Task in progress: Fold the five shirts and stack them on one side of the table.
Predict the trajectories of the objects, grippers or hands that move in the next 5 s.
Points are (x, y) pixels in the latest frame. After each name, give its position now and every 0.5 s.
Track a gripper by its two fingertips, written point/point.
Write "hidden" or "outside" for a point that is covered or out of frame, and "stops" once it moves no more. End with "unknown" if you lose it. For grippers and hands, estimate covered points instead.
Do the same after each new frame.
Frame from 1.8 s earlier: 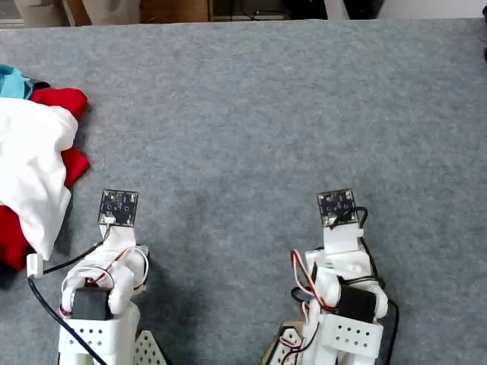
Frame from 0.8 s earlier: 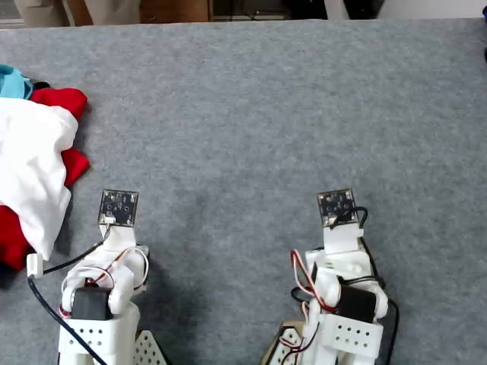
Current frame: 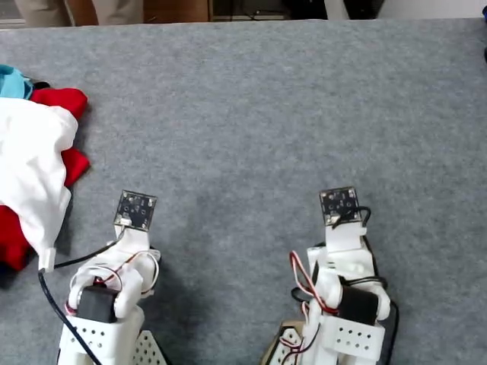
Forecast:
white printed shirt: (27, 163) (27, 163) (27, 163) (27, 163) (27, 163) (27, 163) (27, 164) (29, 163) (56, 160) (144, 189) (193, 219)
left gripper: (135, 259)/(140, 259) (111, 232)/(118, 233) (85, 213)/(93, 213) (66, 194)/(77, 194) (23, 184)/(41, 176) outside outside outside (33, 150)/(38, 146) (139, 162)/(145, 162) (192, 192)/(207, 196)
right gripper: (340, 253)/(335, 254) (344, 239)/(338, 240) (348, 227)/(341, 228) (368, 205)/(361, 205) (361, 188)/(354, 188) (330, 171)/(323, 172) (307, 160)/(300, 162) (298, 157)/(291, 159) (320, 153)/(314, 153) (390, 154)/(383, 152) (431, 175)/(425, 172)

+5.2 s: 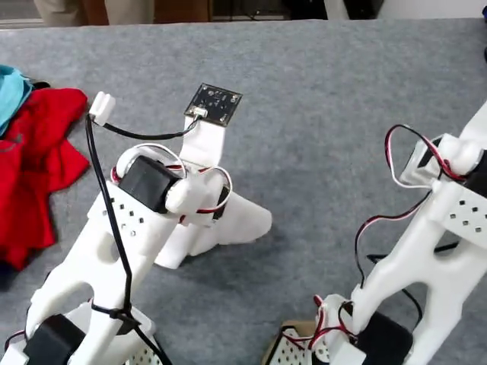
white printed shirt: (193, 221) (193, 221) (193, 221) (192, 221) (192, 221) (188, 221) (181, 206) (153, 172) (107, 167) (107, 194) (146, 176)
left gripper: (190, 194)/(212, 199) (149, 196)/(175, 196) (136, 203)/(162, 200) (122, 210)/(148, 203) (109, 217)/(135, 207) (112, 211)/(124, 206) (103, 161)/(109, 157) (72, 99)/(80, 95) (26, 81)/(34, 77) (15, 73)/(23, 69) (84, 67)/(91, 63)
right gripper: (435, 185)/(429, 181) (391, 179)/(385, 176) (363, 169)/(357, 167) (334, 159)/(328, 158) (306, 149)/(300, 148) (306, 148)/(300, 147) (307, 138)/(301, 138) (328, 123)/(321, 122) (397, 116)/(390, 113) (446, 125)/(440, 120) (413, 139)/(404, 135)

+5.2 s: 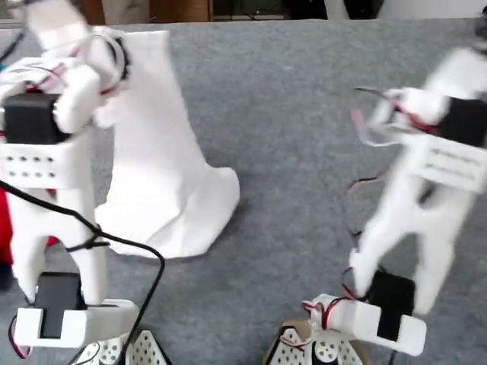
white printed shirt: (161, 169) (142, 172) (138, 183) (137, 185) (142, 166) (150, 132) (178, 136) (181, 112) (184, 81) (189, 64) (195, 87)
left gripper: (111, 65)/(118, 61) (58, 100)/(64, 97) (36, 133)/(42, 129) (28, 139)/(34, 136) (20, 133)/(26, 130) (8, 122)/(15, 119) (24, 141)/(30, 137) (18, 111)/(25, 109) (19, 63)/(26, 61) (29, 45)/(36, 42) (50, 88)/(56, 85)
right gripper: (399, 144)/(390, 141) (265, 163)/(245, 163) (228, 186)/(206, 185) (223, 200)/(210, 198) (236, 162)/(229, 160) (259, 92)/(252, 89) (301, 42)/(294, 40) (302, 17)/(295, 16) (312, 7)/(305, 6) (318, 5)/(312, 3) (311, 23)/(305, 22)

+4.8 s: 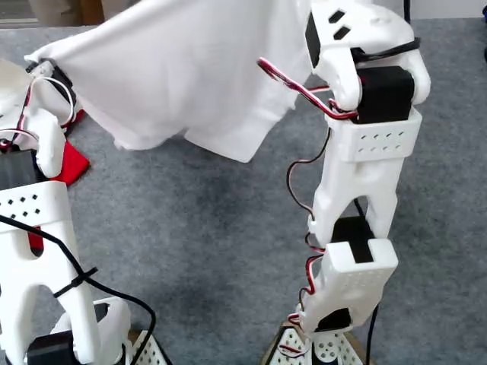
white printed shirt: (192, 67) (199, 118) (196, 144) (192, 170) (189, 196) stops
left gripper: (40, 62)/(47, 59) (64, 126)/(70, 124) (75, 170)/(81, 168) (86, 213)/(93, 212) (97, 257)/(104, 255) (88, 242)/(110, 237) (87, 181)/(110, 173) (108, 165)/(134, 156) (95, 186)/(118, 181) (89, 198)/(106, 195) (99, 208)/(106, 206)
right gripper: (317, 6)/(310, 5) (304, 48)/(297, 47) (291, 118)/(284, 118) (278, 187)/(271, 189) (265, 257)/(258, 260) (275, 247)/(257, 256) (285, 198)/(265, 206) (265, 153)/(244, 156) (257, 141)/(236, 141) (250, 143)/(232, 142) (250, 136)/(243, 135)

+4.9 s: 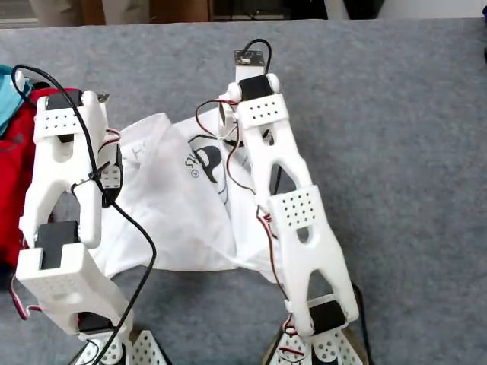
white printed shirt: (189, 197) (198, 186) (232, 149) (255, 141) (266, 148) (266, 148) (266, 148) (265, 148) (265, 149) (263, 150) (257, 158)
left gripper: (99, 208)/(106, 206) (99, 208)/(106, 207) (99, 215)/(106, 214) (106, 189)/(114, 187) (123, 153)/(134, 149) (149, 137)/(165, 129) (175, 121)/(196, 109) (176, 121)/(188, 113) (178, 122)/(185, 118) (173, 123)/(179, 119) (157, 148)/(164, 146)
right gripper: (243, 145)/(236, 144) (279, 100)/(272, 99) (305, 55)/(298, 53) (321, 24)/(305, 21) (334, 26)/(310, 22) (352, 63)/(330, 58) (369, 100)/(350, 94) (368, 106)/(349, 100) (367, 106)/(348, 100) (372, 102)/(353, 95) (327, 105)/(307, 100)

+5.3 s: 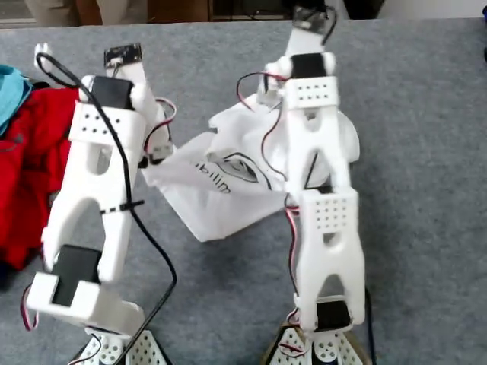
left gripper: (146, 167)/(153, 166) (142, 185)/(149, 184) (143, 184)/(150, 184) (143, 186)/(150, 186) (143, 192)/(150, 192) stops
right gripper: (291, 109)/(272, 104) (286, 126)/(265, 121) (309, 136)/(289, 130) (311, 129)/(291, 125) (270, 114)/(249, 112) (263, 114)/(245, 111) (274, 100)/(255, 97) (275, 95)/(255, 92) (262, 103)/(242, 99) (253, 111)/(234, 109) (245, 125)/(231, 123)

